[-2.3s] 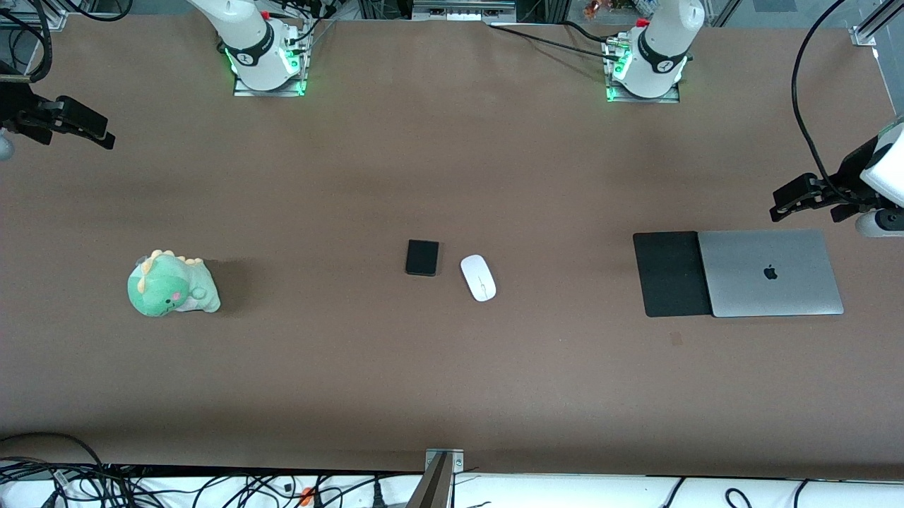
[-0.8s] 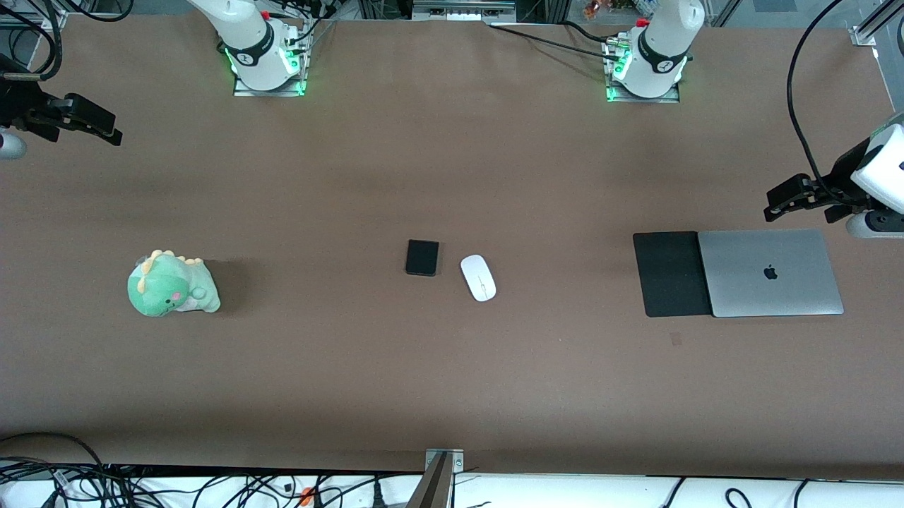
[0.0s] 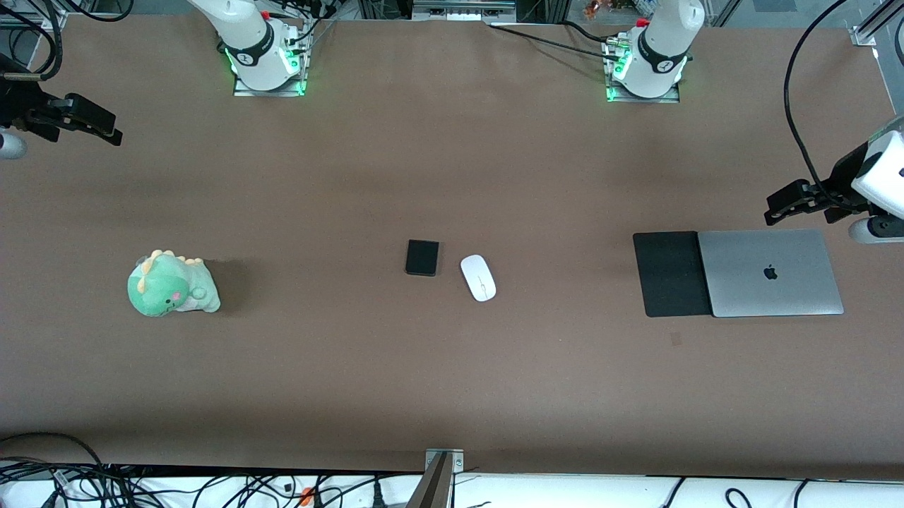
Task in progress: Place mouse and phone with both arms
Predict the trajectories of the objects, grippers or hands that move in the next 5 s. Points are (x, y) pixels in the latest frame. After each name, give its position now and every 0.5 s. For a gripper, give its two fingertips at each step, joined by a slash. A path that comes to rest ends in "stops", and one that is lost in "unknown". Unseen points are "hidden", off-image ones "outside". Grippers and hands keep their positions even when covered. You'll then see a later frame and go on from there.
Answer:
white computer mouse: (479, 278) (479, 278) (479, 278) (479, 278) (479, 278) (479, 278) (479, 278) hidden hidden (506, 298) hidden
robot's left gripper: (769, 219)/(825, 216) (760, 221)/(816, 216) (732, 235)/(787, 233) (707, 242)/(758, 242) (669, 245)/(717, 239) (539, 256)/(581, 242) (469, 273)/(504, 259) (461, 277)/(495, 264) (465, 279)/(493, 269) (473, 288)/(495, 280) (532, 301)/(557, 292)
robot's right gripper: (61, 137)/(118, 141) (61, 137)/(118, 141) (61, 137)/(118, 141) (61, 137)/(118, 141) (62, 137)/(119, 141) (64, 138)/(121, 141) (67, 140)/(124, 143) (108, 166)/(163, 167) (168, 190)/(220, 191) (203, 210)/(253, 213) (261, 235)/(306, 243)

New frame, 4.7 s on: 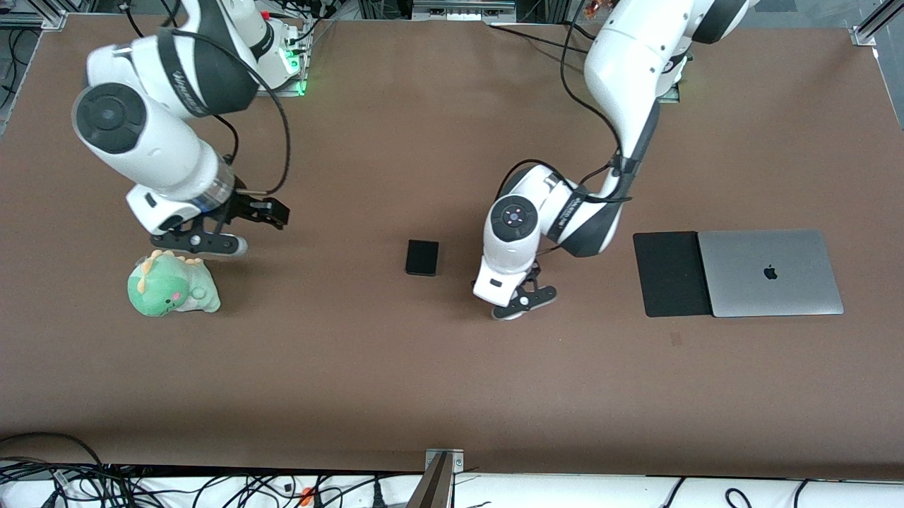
white computer mouse: (506, 298) hidden (685, 294) (671, 284) stops
small black phone: (421, 257) (421, 257) (421, 257) (421, 257) (421, 257) (421, 257) (421, 257) (421, 257) (421, 257) (421, 257) (386, 273)
robot's left gripper: (490, 295)/(514, 287) (564, 305)/(591, 296) (653, 293)/(682, 289) (661, 274)/(687, 272) (650, 275)/(674, 274) (652, 282)/(677, 280) (673, 284)/(714, 282) (736, 240)/(786, 239) (776, 199)/(835, 198) (774, 205)/(833, 204) (780, 206)/(839, 205)
robot's right gripper: (230, 220)/(278, 225) (281, 245)/(324, 253) (332, 254)/(372, 262) (372, 255)/(410, 262) (390, 252)/(427, 259) (397, 255)/(432, 262) (401, 257)/(436, 263) (401, 259)/(436, 264) (404, 261)/(439, 265) (408, 264)/(437, 267) (384, 274)/(414, 277)

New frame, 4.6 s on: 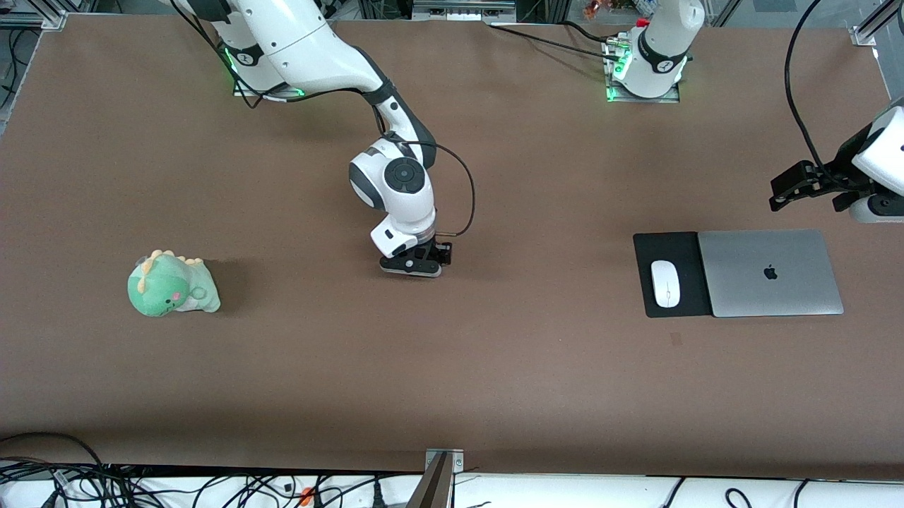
small black phone: (421, 257) (381, 275) (338, 290) (275, 282) (263, 268) stops
robot's right gripper: (408, 264)/(437, 267) (379, 276)/(409, 279) (320, 289)/(352, 289) (254, 285)/(286, 286) (247, 274)/(277, 275) (240, 274)/(276, 276) (230, 278)/(268, 280) (200, 263)/(242, 265) (133, 224)/(182, 227) (90, 181)/(144, 186) (79, 162)/(132, 167)

